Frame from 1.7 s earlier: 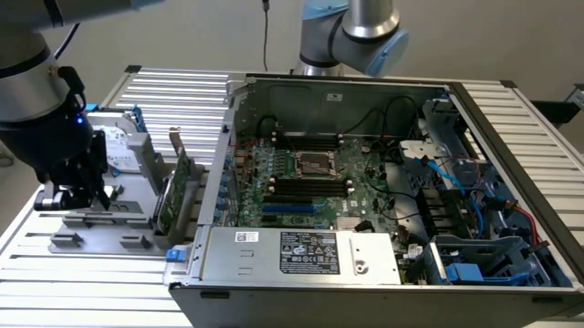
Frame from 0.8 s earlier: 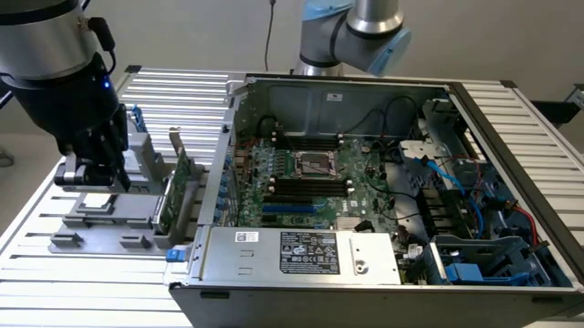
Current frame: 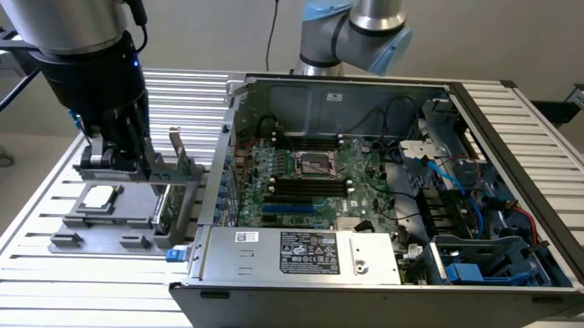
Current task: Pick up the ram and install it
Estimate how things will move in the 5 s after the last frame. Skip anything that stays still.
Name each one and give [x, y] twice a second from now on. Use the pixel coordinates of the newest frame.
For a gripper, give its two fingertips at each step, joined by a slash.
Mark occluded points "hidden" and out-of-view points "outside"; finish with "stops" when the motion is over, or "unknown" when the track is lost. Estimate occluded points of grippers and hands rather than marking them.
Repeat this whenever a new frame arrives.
green RAM stick: [130, 175] [140, 168] [149, 160] [160, 150] [171, 139] [183, 132] [198, 129] [214, 127] [232, 124] [249, 123] [265, 122]
gripper: [142, 176]/[141, 178] [153, 168]/[152, 170] [164, 160]/[163, 162] [174, 151]/[174, 153] [184, 142]/[184, 144] [195, 134]/[195, 136] [209, 130]/[209, 132] [224, 128]/[224, 129] [240, 124]/[240, 126] [257, 122]/[257, 124] [275, 121]/[275, 123]

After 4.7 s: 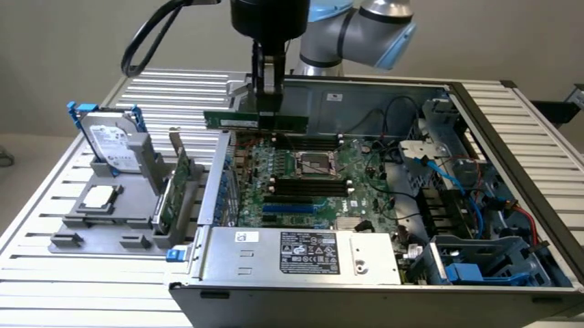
green RAM stick: [256, 122] [271, 122] [285, 122] [300, 121] [314, 121] [320, 121] stops
gripper: [265, 122]/[265, 124] [282, 121]/[282, 123] [297, 121]/[298, 123] [311, 121]/[311, 123] [323, 121]/[324, 123] stops

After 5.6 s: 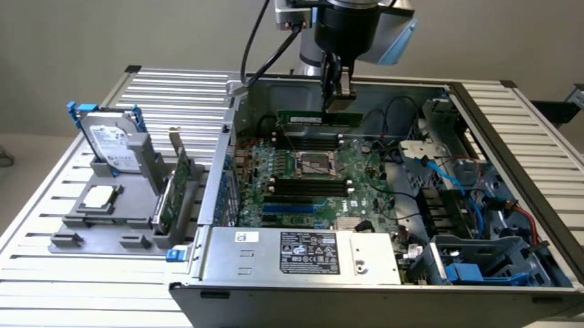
green RAM stick: [319, 118] [319, 124] [318, 129] [318, 135] [317, 140] [316, 145] [316, 150] [315, 155] [315, 160] [314, 164] [313, 168]
gripper: [327, 118]/[327, 120] [326, 120]/[327, 121] [325, 126]/[326, 127] [325, 133]/[325, 134] [324, 139]/[325, 140] [324, 144]/[324, 146] [323, 150]/[324, 151] [323, 154]/[323, 156] [322, 159]/[322, 161] [322, 163]/[322, 164] [321, 166]/[321, 168]

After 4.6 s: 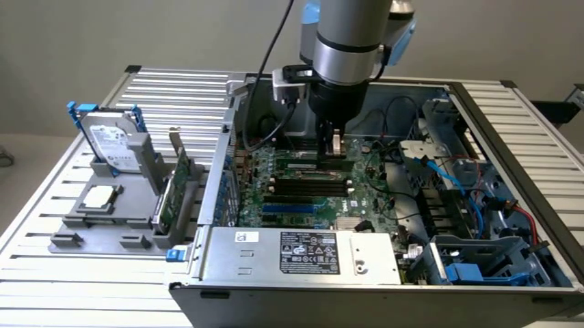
green RAM stick: [314, 165] [313, 168] [313, 172] [312, 175] [312, 178] [311, 180] stops
gripper: [321, 163]/[322, 165] [321, 167]/[321, 169] [320, 171]/[320, 172] [319, 174]/[320, 176] [319, 177]/[319, 179] [318, 180]/[319, 181] stops

